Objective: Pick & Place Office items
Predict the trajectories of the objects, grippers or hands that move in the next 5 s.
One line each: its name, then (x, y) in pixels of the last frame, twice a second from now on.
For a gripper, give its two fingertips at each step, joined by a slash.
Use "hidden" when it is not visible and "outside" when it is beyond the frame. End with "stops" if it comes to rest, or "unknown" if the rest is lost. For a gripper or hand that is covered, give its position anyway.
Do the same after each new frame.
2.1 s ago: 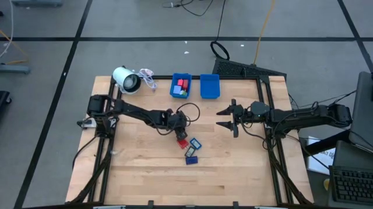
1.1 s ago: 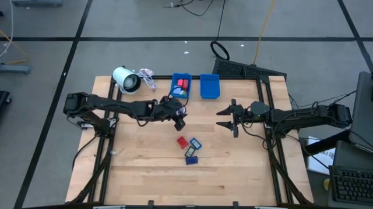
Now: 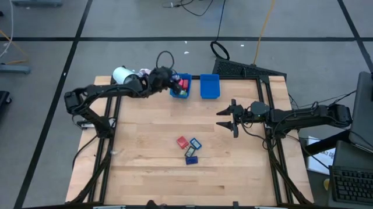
small white and purple eraser: (175, 77) (177, 83) (176, 86) (177, 87) hidden (178, 89) stops
robot's left gripper: (174, 76)/(180, 80) (175, 83)/(180, 85) (175, 84)/(180, 86) (174, 84)/(182, 87) (180, 89)/(186, 94) (189, 121)/(191, 129) (188, 139)/(185, 148) (184, 137)/(181, 149) (186, 133)/(183, 144) stops

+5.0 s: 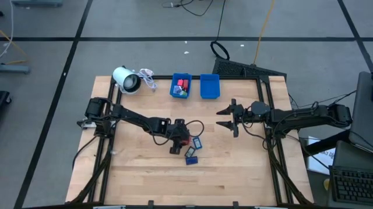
small red box: (185, 140) (185, 141) (186, 141) (187, 128) (183, 106) (180, 87) (177, 80) stops
robot's left gripper: (187, 135)/(186, 143) (187, 137)/(186, 146) (188, 137)/(188, 144) (191, 124)/(192, 132) (185, 103)/(188, 111) (179, 84)/(184, 90) (173, 78)/(179, 80) (175, 75)/(181, 78) (176, 79)/(182, 81) (176, 77)/(184, 81) (178, 77)/(186, 81)

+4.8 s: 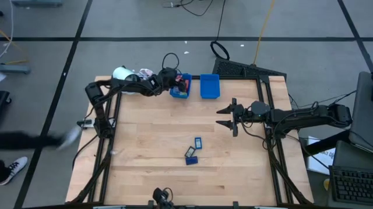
robot's left gripper: (176, 77)/(185, 80) (171, 79)/(178, 84) (155, 96)/(161, 105) (151, 108)/(153, 119) (145, 110)/(146, 120) (142, 109)/(142, 120) (144, 112)/(145, 123) stops
robot's right gripper: (216, 121)/(216, 113) (216, 121)/(216, 113) (216, 121)/(216, 113) (216, 121)/(216, 113) (216, 123)/(216, 115) (216, 134)/(214, 126) (213, 148)/(210, 140) (204, 156)/(202, 147) (201, 150)/(201, 138) (197, 152)/(197, 139) (198, 152)/(197, 140)

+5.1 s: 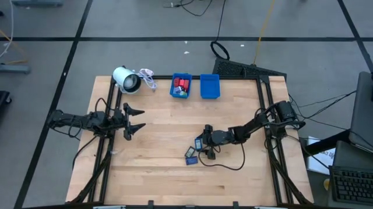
blue box with white label: (198, 144) (199, 143) (199, 143) (201, 140) (203, 138) (204, 133) (203, 126) (203, 119) (204, 112) (207, 107) (209, 100)
robot's right gripper: (198, 152)/(197, 140) (198, 151)/(197, 141) (197, 149)/(197, 138) (199, 146)/(198, 135) (203, 145)/(202, 133) (202, 140)/(201, 128) (201, 132)/(201, 121) (200, 125)/(202, 114) (201, 116)/(204, 107) (203, 110)/(207, 101) (205, 102)/(210, 94)

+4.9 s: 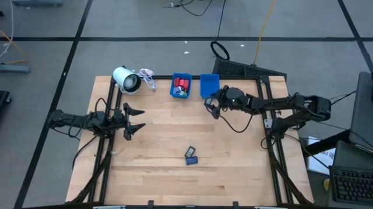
blue box with white label: (209, 101) (211, 94) (212, 90) (211, 87) (210, 85) (210, 86) stops
robot's right gripper: (205, 104)/(209, 95) (207, 97)/(212, 89) (209, 91)/(215, 85) (206, 88)/(212, 82) (206, 87)/(212, 82) (206, 88)/(213, 82) (205, 89)/(213, 82) (199, 94)/(206, 86) (192, 109)/(197, 99) (189, 131)/(192, 118) (192, 153)/(192, 139)

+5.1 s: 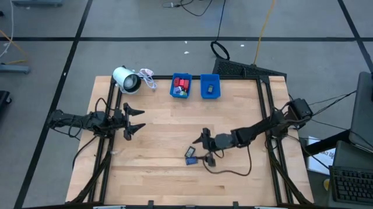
robot's right gripper: (194, 157)/(192, 143) (195, 167)/(192, 153) (194, 168)/(191, 157) (193, 165)/(191, 157) (193, 165)/(192, 158) (193, 165)/(192, 158) (193, 165)/(192, 158) (193, 164)/(191, 158) (192, 164)/(191, 158) (192, 163)/(191, 156) (196, 158)/(195, 151)

